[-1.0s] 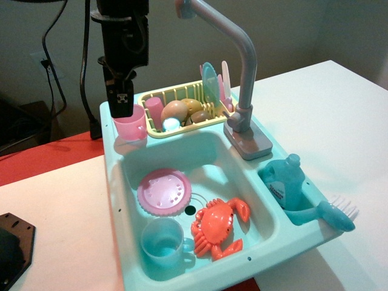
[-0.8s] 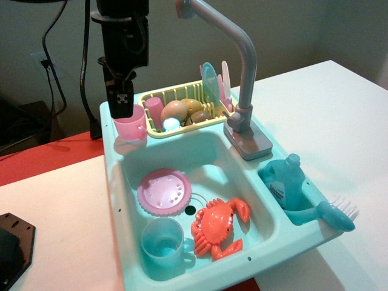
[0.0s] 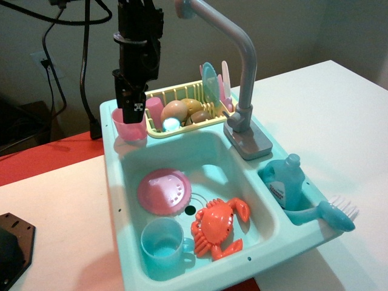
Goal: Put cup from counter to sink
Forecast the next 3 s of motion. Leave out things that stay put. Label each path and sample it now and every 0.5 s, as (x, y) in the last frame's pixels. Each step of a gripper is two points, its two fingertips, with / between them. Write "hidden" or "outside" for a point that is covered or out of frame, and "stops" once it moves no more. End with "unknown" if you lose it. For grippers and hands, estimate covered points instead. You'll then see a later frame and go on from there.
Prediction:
pink cup: (129, 124) (127, 124) (124, 126) (145, 126) (181, 150) (175, 168) (170, 181)
black gripper: (132, 123)/(127, 110) (130, 129)/(126, 119) (126, 131)/(125, 127) (146, 132)/(145, 128) (183, 159)/(178, 155) (182, 182)/(173, 176) (180, 199)/(167, 190)

